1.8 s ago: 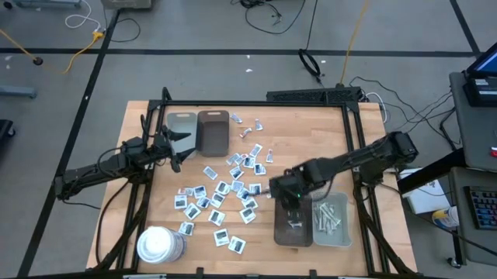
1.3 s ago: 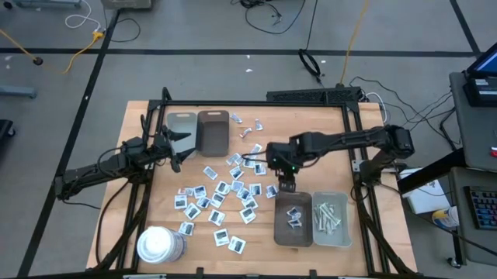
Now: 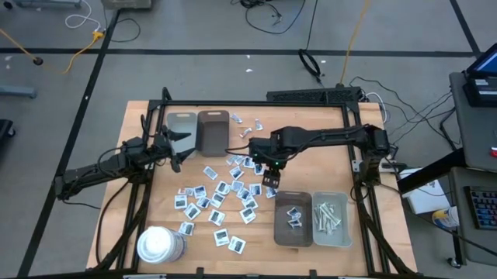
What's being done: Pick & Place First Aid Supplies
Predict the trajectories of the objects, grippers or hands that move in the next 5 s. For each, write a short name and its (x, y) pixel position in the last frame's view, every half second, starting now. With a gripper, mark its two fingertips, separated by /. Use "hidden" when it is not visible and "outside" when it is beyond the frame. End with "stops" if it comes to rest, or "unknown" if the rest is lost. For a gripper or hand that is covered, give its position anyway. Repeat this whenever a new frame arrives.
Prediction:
robot's right gripper: (268, 177)/(271, 168) (266, 188)/(269, 179) (269, 192)/(271, 183) (270, 188)/(270, 187) (271, 179)/(271, 179) (272, 174)/(272, 174) (283, 190)/(283, 189) (298, 210)/(298, 210) (292, 212)/(292, 212) (292, 215)/(293, 211) (292, 217)/(294, 205)

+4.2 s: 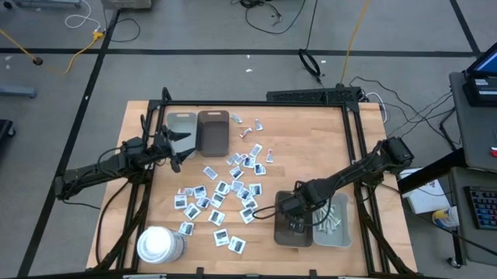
robot's right gripper: (292, 212)/(292, 212) (292, 218)/(293, 208) (292, 214)/(293, 203) (291, 212)/(292, 201) (286, 186)/(287, 175) (283, 168)/(285, 159) (264, 160)/(265, 150) (259, 166)/(260, 156) (259, 170)/(260, 161) (260, 167)/(260, 165) (265, 164)/(265, 164)

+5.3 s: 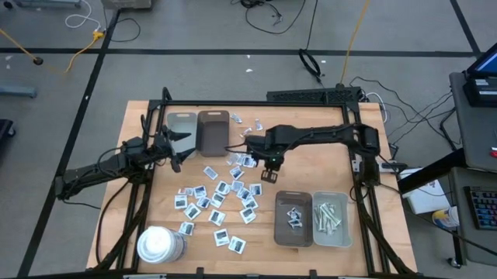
robot's right gripper: (272, 165)/(272, 165) (276, 170)/(276, 170) (284, 200)/(284, 200) (290, 214)/(290, 214) (292, 214)/(292, 214) (294, 218)/(294, 211) (292, 217)/(292, 205) (291, 202)/(291, 191) (280, 192)/(282, 181) (266, 185)/(268, 174) (261, 182)/(262, 171)

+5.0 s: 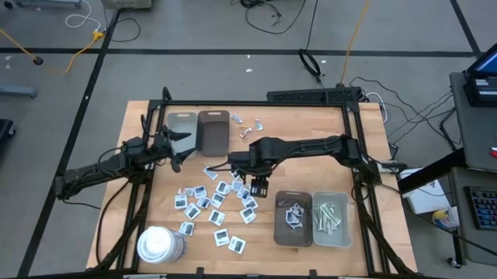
robot's right gripper: (261, 182)/(262, 171) (257, 188)/(258, 178) (258, 190)/(259, 180) (259, 190)/(258, 183) (261, 185)/(261, 184) (269, 184)/(269, 184) (278, 192)/(278, 192) (298, 213)/(298, 213) (296, 217)/(296, 217) (292, 218)/(292, 217) (290, 223)/(290, 212)

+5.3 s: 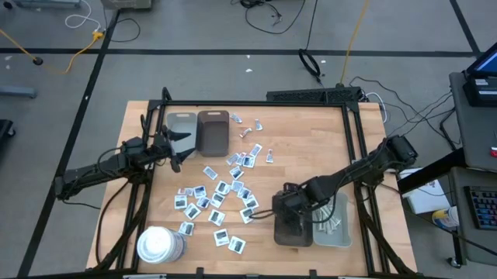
robot's left gripper: (191, 134)/(196, 148) (191, 134)/(196, 148) (190, 132)/(195, 145) (193, 139)/(194, 148) (198, 148)/(201, 156) (212, 149)/(217, 157) (226, 146)/(234, 155) (233, 160)/(239, 168) (235, 168)/(242, 175) (237, 173)/(239, 176) (237, 178)/(238, 178)
robot's right gripper: (281, 221)/(281, 210) (254, 209)/(254, 198) (232, 169)/(235, 157) (231, 154)/(235, 143) (241, 142)/(243, 131) (266, 131)/(265, 118) (285, 133)/(282, 119) stops

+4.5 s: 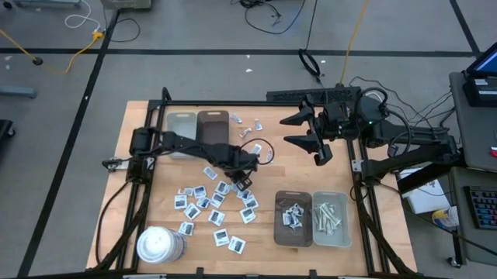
small white and blue wipe packet: hidden hidden hidden (240, 156) (251, 161) (261, 175) (265, 181) (269, 186) (287, 197) (292, 203) (285, 209)
robot's left gripper: (237, 173)/(239, 176) (237, 178)/(238, 178) (240, 171)/(240, 171) (239, 161)/(239, 161) (254, 167)/(254, 167) (262, 180)/(262, 180) (263, 182)/(263, 182) (262, 182)/(261, 184) (253, 184)/(253, 192) (248, 180)/(249, 187) (245, 172)/(247, 184)
robot's right gripper: (289, 133)/(285, 118) (289, 133)/(285, 117) (288, 132)/(285, 117) (285, 127)/(283, 113) (273, 145)/(272, 133) (268, 174)/(265, 162) (265, 179)/(263, 172) (266, 182)/(266, 182) (285, 199)/(285, 199) (292, 202)/(292, 202) (290, 210)/(291, 202)

